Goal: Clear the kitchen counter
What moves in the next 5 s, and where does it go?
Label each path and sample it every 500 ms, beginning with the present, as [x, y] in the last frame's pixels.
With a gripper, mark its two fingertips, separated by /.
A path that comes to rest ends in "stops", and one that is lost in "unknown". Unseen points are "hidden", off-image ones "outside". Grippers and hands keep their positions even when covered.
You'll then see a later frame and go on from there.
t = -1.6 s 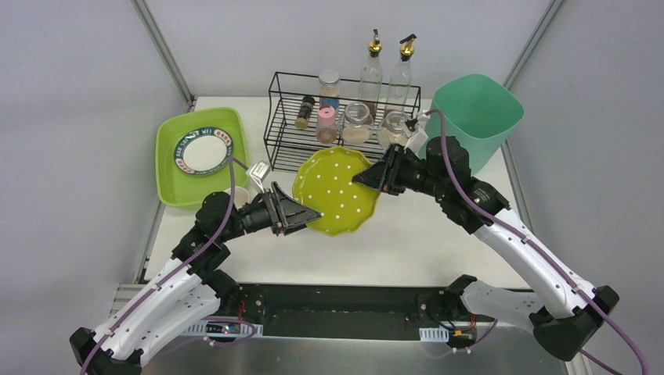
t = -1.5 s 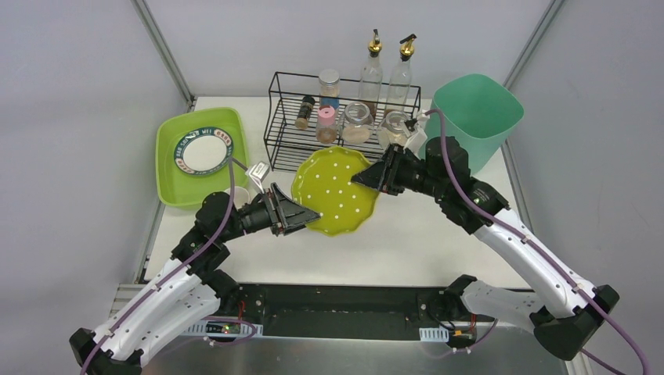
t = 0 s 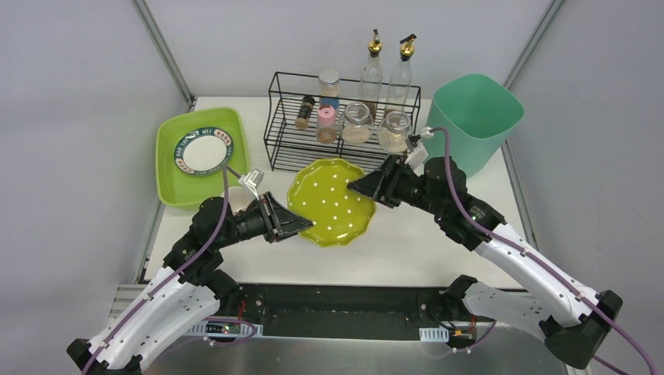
green polka-dot plate: [331, 202] [328, 203] [322, 198] [305, 168] [263, 126] [224, 123] [194, 144] [192, 159] [191, 155] [200, 145] [202, 146]
robot's left gripper: [311, 224]/[312, 222] [307, 226]/[308, 224] [305, 221]/[306, 220] [292, 196]/[294, 194] [263, 148]/[264, 145] [211, 136]/[211, 132] [198, 163]/[198, 159] [198, 178]/[197, 174] [194, 169]/[194, 165] [203, 158]/[203, 154] [203, 166]/[202, 153]
robot's right gripper: [348, 185]/[357, 189] [352, 188]/[363, 193] [380, 186]/[391, 192] [382, 199]/[393, 205] [380, 209]/[391, 214] [378, 215]/[389, 220] [379, 220]/[389, 223] [379, 227]/[388, 229] [374, 230]/[383, 233] stops

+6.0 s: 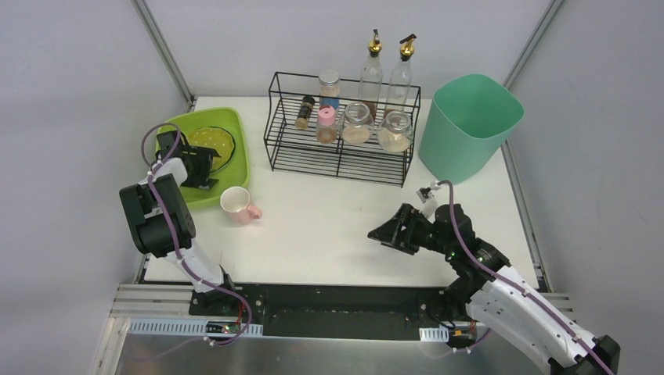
pink mug: [240, 205] [240, 205] [240, 205] [240, 205] [240, 205] [240, 205] [245, 208] [250, 196] [244, 179] [228, 163] [223, 166]
robot's left gripper: [217, 177]/[219, 157] [210, 166]/[217, 145] [226, 180]/[243, 166] [205, 198]/[224, 187] [213, 210]/[229, 201] [223, 215]/[236, 208] [232, 213]/[234, 212] [243, 212]/[244, 212] [234, 176]/[235, 175] [215, 167]/[216, 167] [208, 175]/[208, 174]

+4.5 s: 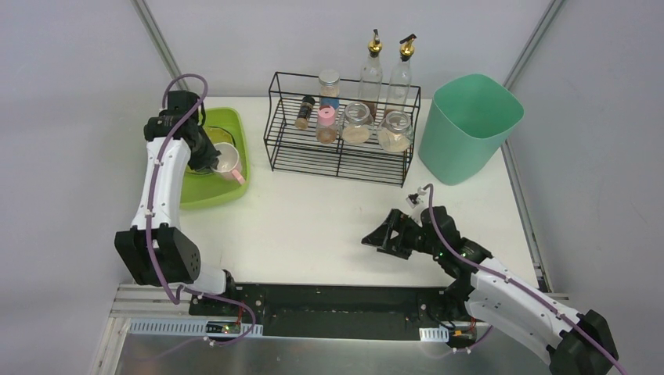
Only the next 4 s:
pink mug: [227, 162] [223, 166] [223, 171] stops
robot's left gripper: [214, 167]/[214, 167] [208, 175]/[209, 175] [213, 178]/[213, 178] [210, 184]/[210, 183] [207, 191]/[214, 179] [209, 187]/[217, 174] [207, 175]/[217, 163] [234, 176]/[252, 165] [269, 194]/[296, 192]
robot's right gripper: [362, 241]/[376, 248] [361, 244]/[375, 250] [362, 245]/[376, 252] [363, 248]/[377, 255] [363, 248]/[377, 255] [361, 248]/[377, 256] [359, 236]/[377, 244] [366, 212]/[387, 221] [359, 198]/[385, 205]

